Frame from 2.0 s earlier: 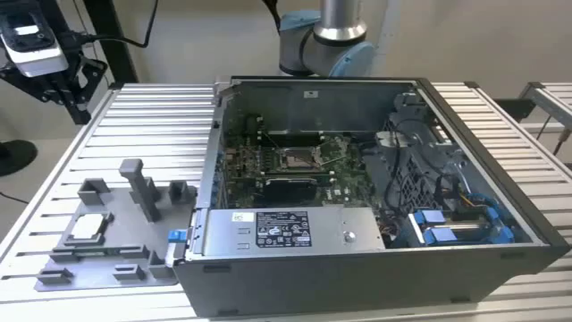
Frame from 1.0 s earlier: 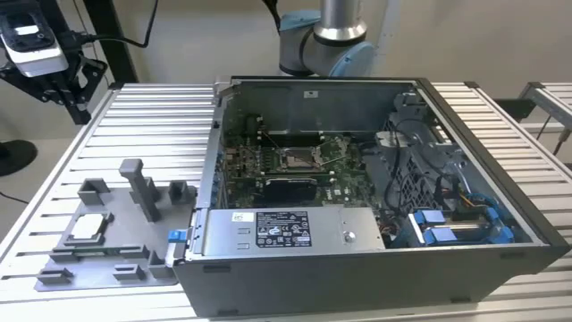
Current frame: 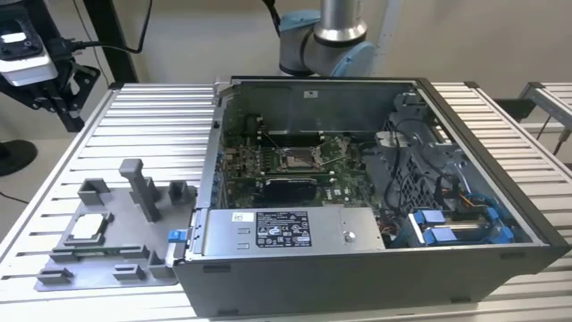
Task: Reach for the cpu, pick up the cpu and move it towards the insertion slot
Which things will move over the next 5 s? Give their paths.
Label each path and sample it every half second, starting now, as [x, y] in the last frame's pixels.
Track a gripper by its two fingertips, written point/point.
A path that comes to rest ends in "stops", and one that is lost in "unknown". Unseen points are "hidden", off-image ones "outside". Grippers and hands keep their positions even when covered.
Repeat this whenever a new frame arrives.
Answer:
gripper: [77, 124]/[77, 124] [70, 131]/[70, 131] [62, 138]/[62, 138] [55, 141]/[55, 141] [52, 143]/[52, 143] [52, 143]/[52, 143] [81, 136]/[11, 137] [81, 136]/[11, 137] [81, 136]/[11, 137] [81, 137]/[11, 137] [83, 141]/[14, 141]

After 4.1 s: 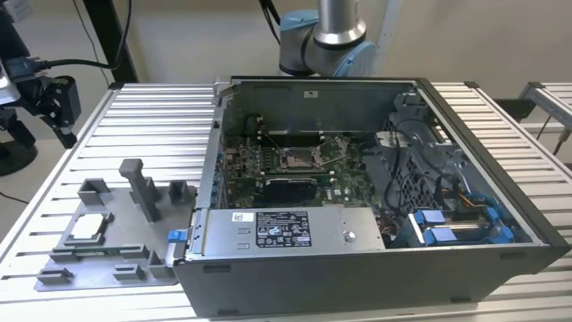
gripper: [81, 136]/[11, 137] [81, 137]/[11, 138] [83, 142]/[15, 142] [86, 146]/[18, 147] [88, 151]/[22, 152] [90, 155]/[25, 156] [92, 159]/[28, 160] [94, 162]/[30, 163] [94, 163]/[30, 164] [95, 164]/[31, 165] [96, 167]/[33, 168]

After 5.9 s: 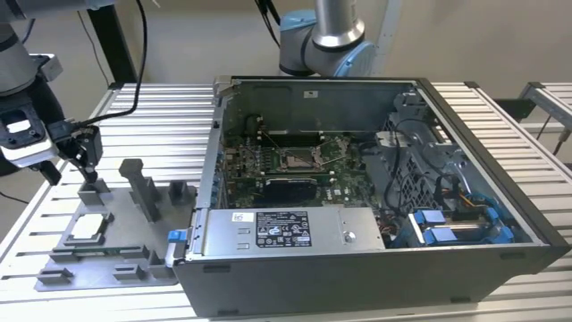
gripper: [99, 172]/[38, 174] [100, 175]/[40, 177] [102, 178]/[42, 180] [103, 182]/[44, 184] [104, 187]/[45, 189] [104, 193]/[45, 195] [104, 199]/[45, 201] [103, 205]/[45, 207] [103, 209]/[45, 211] [103, 212]/[46, 215] [104, 215]/[48, 218]

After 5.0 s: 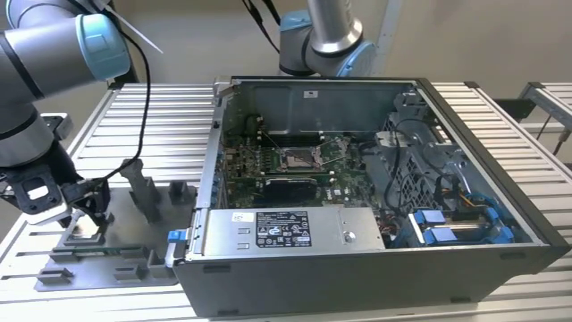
gripper: [104, 215]/[48, 218] [105, 219]/[50, 221] [106, 221]/[52, 224] [107, 222]/[52, 224] [107, 222]/[52, 224] [106, 222]/[52, 224] [82, 227]/[82, 227] [81, 226]/[81, 226] [78, 222]/[78, 222] stops

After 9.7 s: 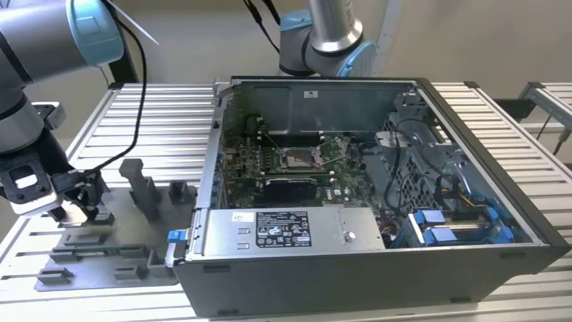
silver square CPU: [74, 213] [74, 212] [73, 212] [72, 211] [70, 208] [65, 203] [60, 197] [55, 190] [50, 184] [44, 177] [33, 165]
gripper: [73, 215]/[73, 215] [73, 214]/[73, 214] [72, 214]/[72, 214] [72, 213]/[72, 213] [69, 210]/[69, 210] [65, 204]/[65, 204] [62, 199]/[62, 199] [58, 193]/[58, 193] [52, 185]/[52, 185] [45, 175]/[45, 175] [38, 165]/[38, 165]

